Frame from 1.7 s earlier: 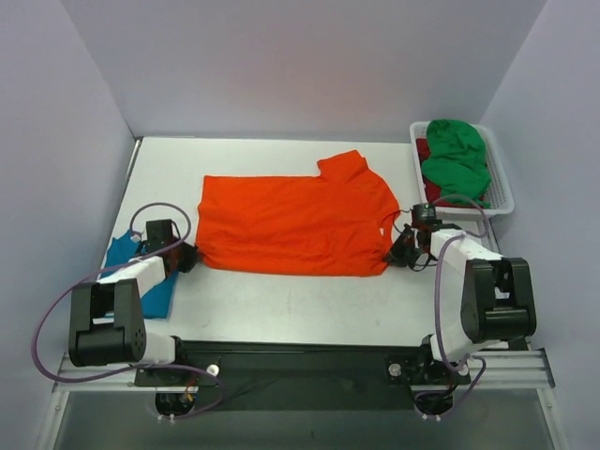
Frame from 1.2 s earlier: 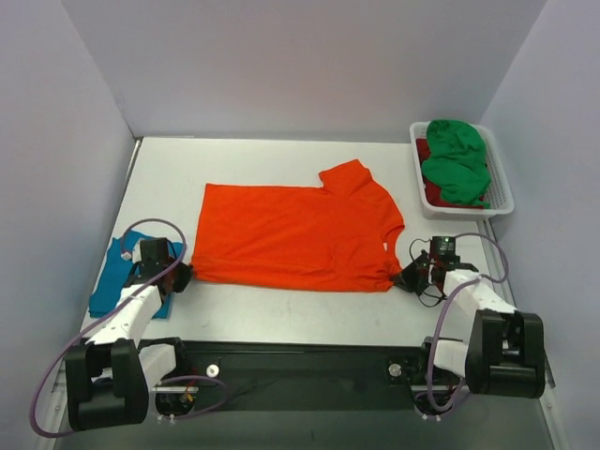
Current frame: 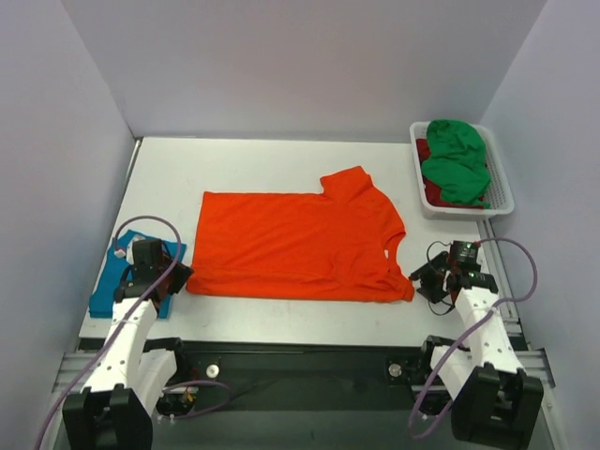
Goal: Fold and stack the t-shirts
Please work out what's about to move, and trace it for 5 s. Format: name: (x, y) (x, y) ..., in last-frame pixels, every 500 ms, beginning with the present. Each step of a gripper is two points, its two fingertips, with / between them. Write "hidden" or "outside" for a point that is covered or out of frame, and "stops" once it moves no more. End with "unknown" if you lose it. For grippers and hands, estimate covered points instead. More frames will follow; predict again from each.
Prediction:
robot's left gripper: (187, 277)/(192, 270) (197, 280)/(203, 273) (192, 288)/(198, 281) (183, 261)/(189, 254) (190, 265)/(197, 259) (194, 268)/(196, 266) (195, 264)/(195, 264) (189, 270)/(196, 263) (193, 272)/(196, 269) (193, 264)/(195, 263) (193, 266)/(195, 264)
robot's right gripper: (410, 278)/(416, 287) (409, 279)/(414, 289) (417, 282)/(422, 293) (407, 261)/(415, 270) (391, 253)/(401, 261) (391, 255)/(400, 262) (391, 254)/(401, 261) (390, 254)/(400, 261) (390, 254)/(400, 261) (389, 256)/(400, 262) (383, 251)/(394, 255)

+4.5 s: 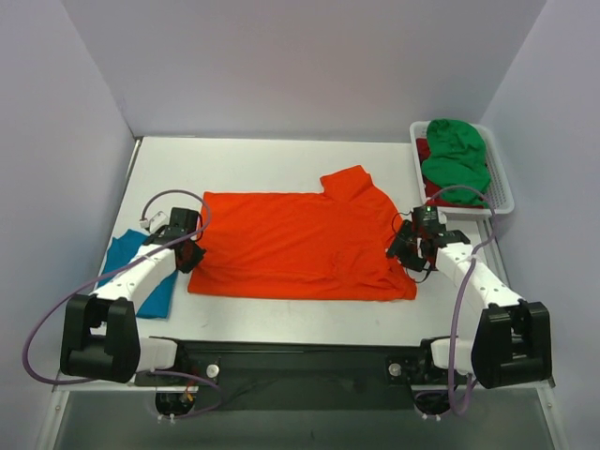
robot's left gripper: (193, 264)/(195, 262) (193, 266)/(195, 264) (194, 266)/(195, 265) (195, 266)/(196, 265) (194, 266)/(196, 264) (192, 264)/(193, 263) (189, 257)/(190, 255) (192, 258)/(193, 256) (185, 257)/(201, 240) (197, 264)/(215, 247) (206, 267)/(224, 252)
robot's right gripper: (389, 256)/(399, 262) (382, 250)/(393, 255) (378, 241)/(386, 243) (379, 245)/(381, 245) (382, 238)/(382, 238) (385, 226)/(385, 226) (387, 225)/(387, 225) (386, 217)/(386, 217) (380, 219)/(398, 225) (398, 268)/(412, 280) (398, 294)/(406, 303)

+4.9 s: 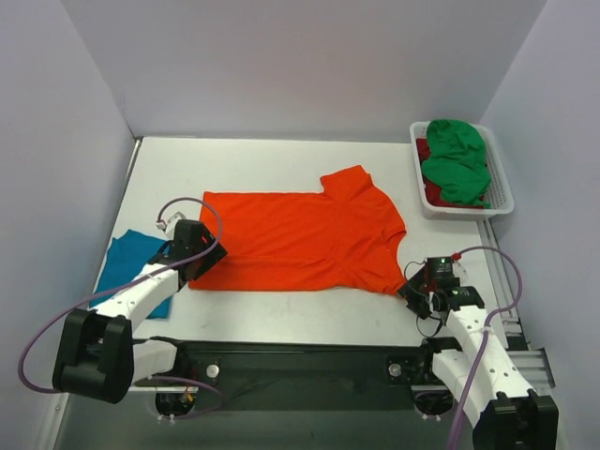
robot's left gripper: (205, 267)/(224, 251) (208, 271)/(226, 256) (207, 271)/(226, 257) (204, 231)/(223, 215) (201, 193)/(214, 181) (207, 198)/(217, 190) (213, 196)/(214, 195) (214, 196)/(214, 195) (213, 197)/(214, 197) (213, 197)/(213, 196) (210, 203)/(211, 202)
robot's right gripper: (398, 294)/(406, 303) (407, 290)/(408, 291) (422, 284)/(424, 286) (411, 268)/(420, 276) (383, 189)/(395, 193) (377, 180)/(388, 183) (375, 176)/(387, 179) (365, 171)/(375, 176) (372, 178)/(372, 178) (378, 173)/(378, 173) (379, 182)/(379, 182)

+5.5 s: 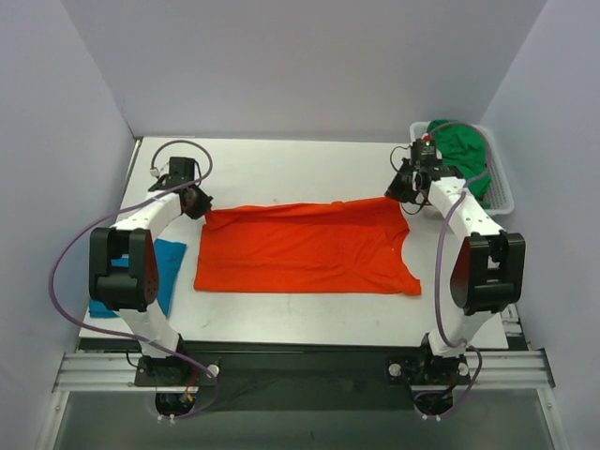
robot's left gripper: (206, 210)/(207, 209) (203, 223)/(204, 222) (201, 207)/(202, 206) (204, 224)/(204, 223) (201, 235)/(201, 234) (202, 249)/(202, 248) (195, 252)/(205, 240) (204, 246)/(216, 234) (209, 245)/(222, 234) stops
robot's right gripper: (388, 194)/(388, 194) (393, 211)/(393, 211) (392, 214)/(393, 214) (391, 221)/(391, 221) (391, 236)/(391, 236) (390, 246)/(391, 247) (386, 246)/(397, 253) (355, 208)/(366, 211) (344, 221)/(354, 222) (349, 225)/(350, 225) (352, 234)/(352, 234)

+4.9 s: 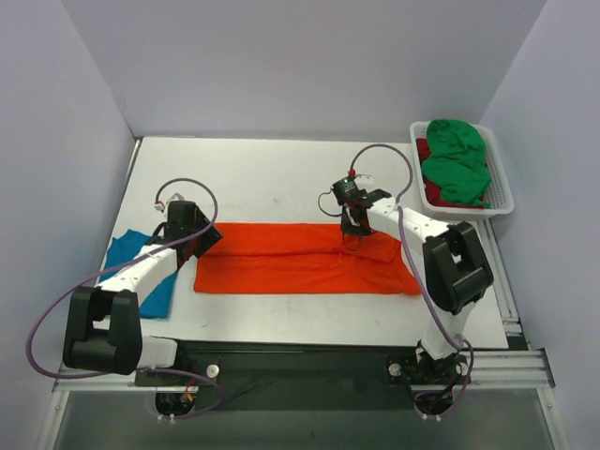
robot's left gripper: (210, 245)/(222, 235) (212, 246)/(223, 236) (246, 241)/(259, 235) (314, 254)/(330, 255) (335, 246)/(351, 249) (345, 248)/(347, 249) (344, 249)/(346, 249) (342, 250)/(343, 250) (335, 258)/(339, 259) (327, 249)/(336, 252) (340, 266)/(343, 267)
robot's right gripper: (351, 232)/(351, 232) (346, 258)/(349, 259) (372, 233)/(381, 238) (385, 230)/(392, 235) (383, 231)/(390, 235) (385, 232)/(386, 233) (388, 240)/(388, 240) (388, 259)/(388, 259) (385, 277)/(386, 278) (381, 273)/(386, 275) (374, 271)/(378, 274)

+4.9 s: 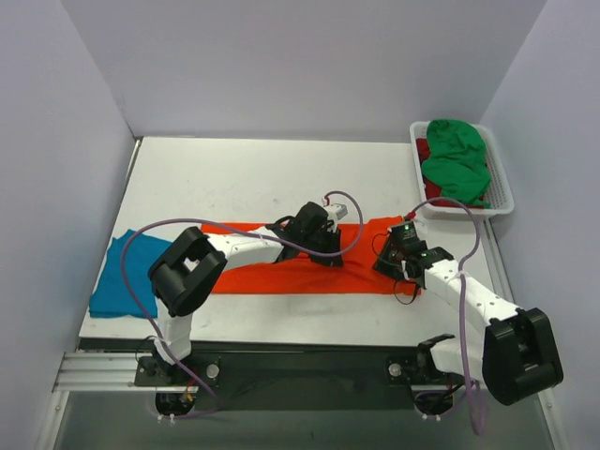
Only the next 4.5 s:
orange t-shirt: (306, 258) (306, 258) (305, 257) (303, 258) (299, 265) (307, 265) (310, 262) (320, 249) (327, 238) (327, 238)
robot's left gripper: (340, 262)/(343, 263) (336, 268)/(340, 270) (287, 262)/(295, 263) (273, 276)/(280, 277) (311, 290)/(318, 290) (292, 272)/(300, 271) (273, 308)/(281, 309) (310, 290)/(317, 289) (303, 278)/(316, 277) (266, 315)/(279, 314)
robot's right gripper: (374, 267)/(379, 269) (376, 276)/(381, 279) (374, 257)/(383, 262) (365, 242)/(375, 246) (328, 199)/(340, 201) (326, 190)/(345, 191) (332, 230)/(342, 232) (330, 197)/(340, 200) (332, 183)/(348, 188) (365, 286)/(377, 292)

